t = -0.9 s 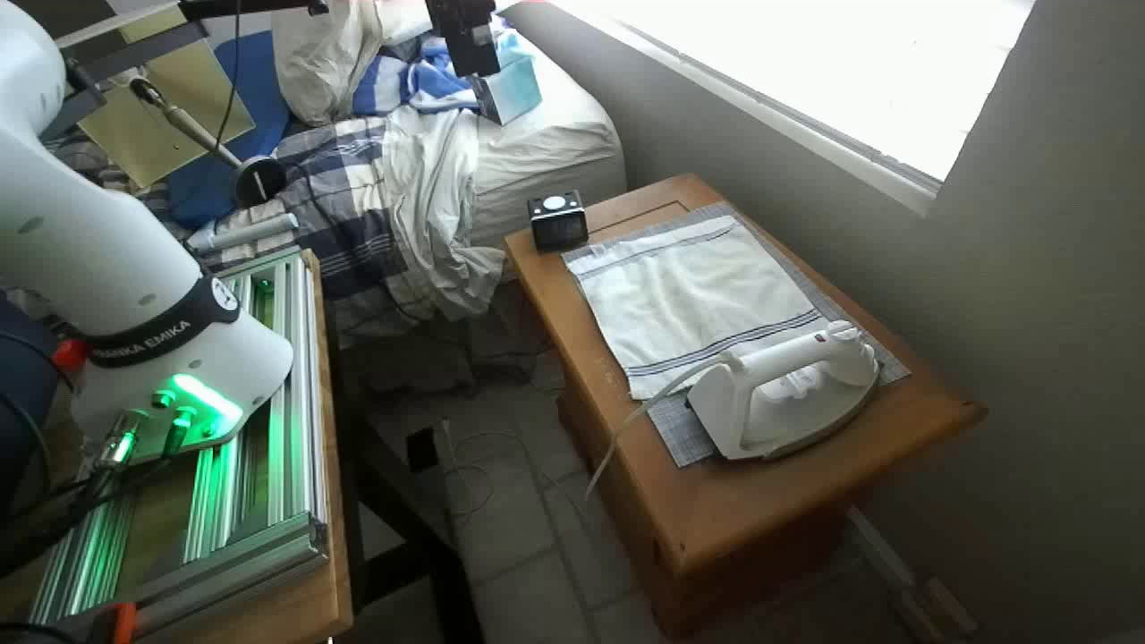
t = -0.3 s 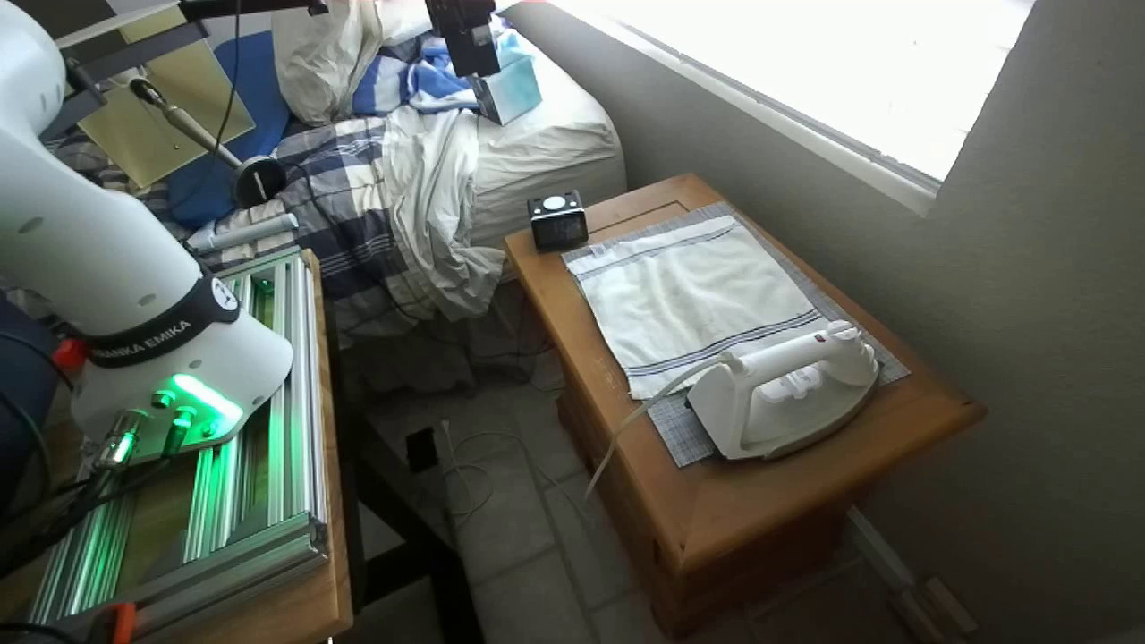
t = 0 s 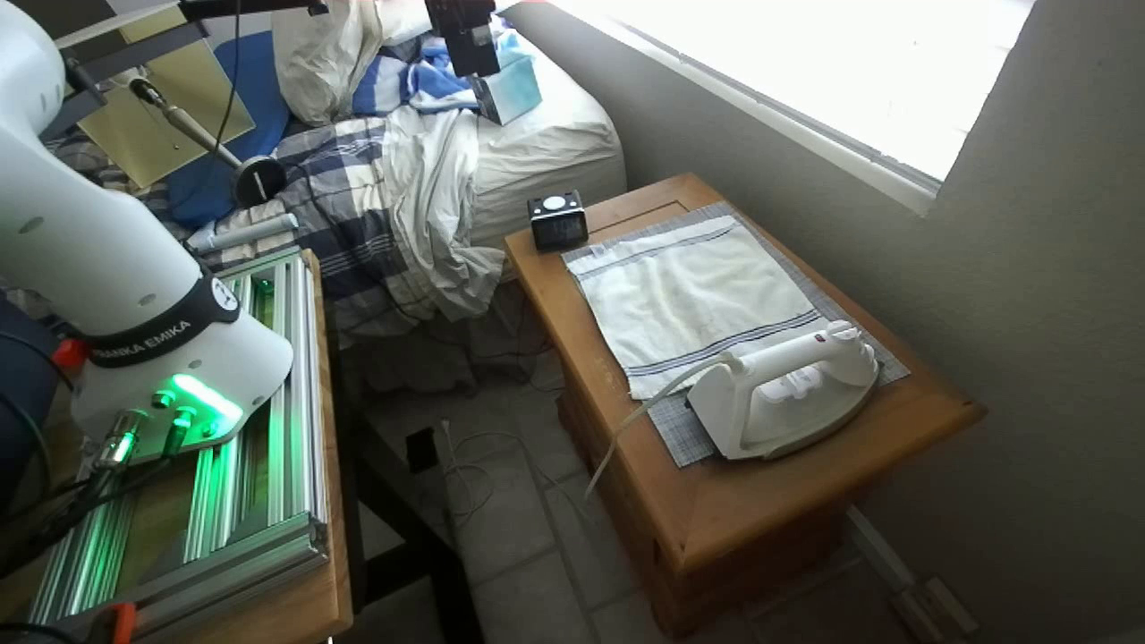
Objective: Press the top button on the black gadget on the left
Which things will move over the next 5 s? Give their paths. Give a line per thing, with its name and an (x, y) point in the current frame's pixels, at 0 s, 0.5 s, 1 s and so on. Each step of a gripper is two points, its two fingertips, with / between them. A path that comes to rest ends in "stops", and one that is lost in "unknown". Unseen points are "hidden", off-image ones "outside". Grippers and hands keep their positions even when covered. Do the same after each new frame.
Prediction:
gripper: (491, 73)/(470, 74) (504, 92)/(469, 77) (505, 129)/(468, 101) (519, 154)/(503, 141) (548, 174)/(547, 174) (555, 180)/(555, 180) (554, 181)/(554, 181) (558, 192)/(558, 192) (563, 202)/(562, 202) stops

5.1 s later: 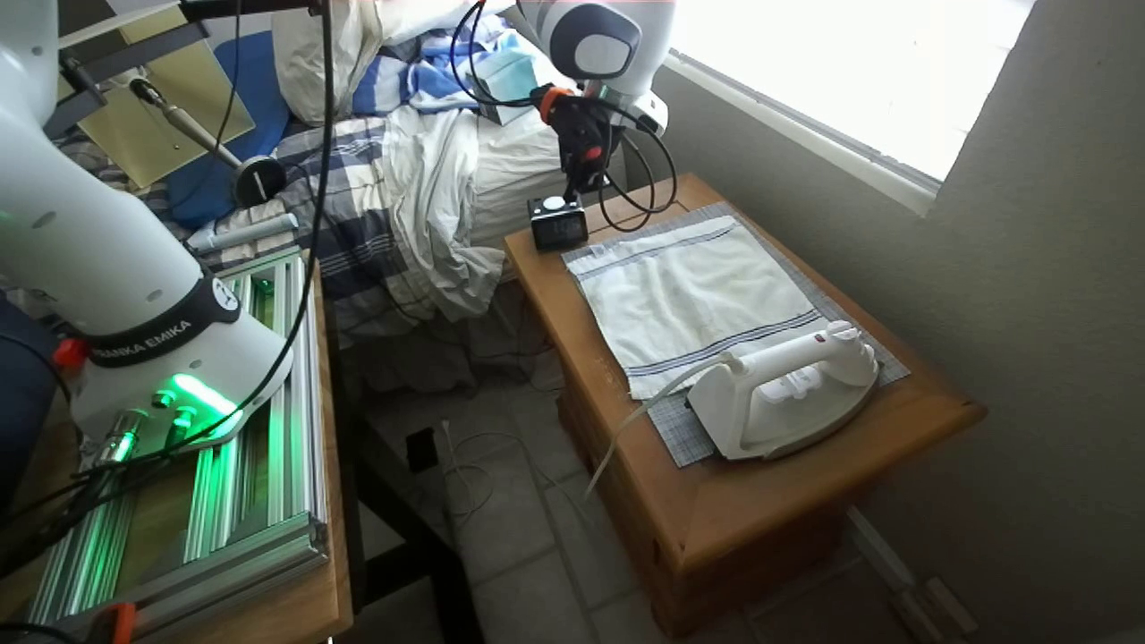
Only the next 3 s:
gripper: (569, 202)/(569, 202) (566, 205)/(566, 204) (567, 206)/(566, 205) (571, 206)/(570, 205) (571, 199)/(570, 199) (585, 173)/(581, 170) (600, 141)/(582, 128)

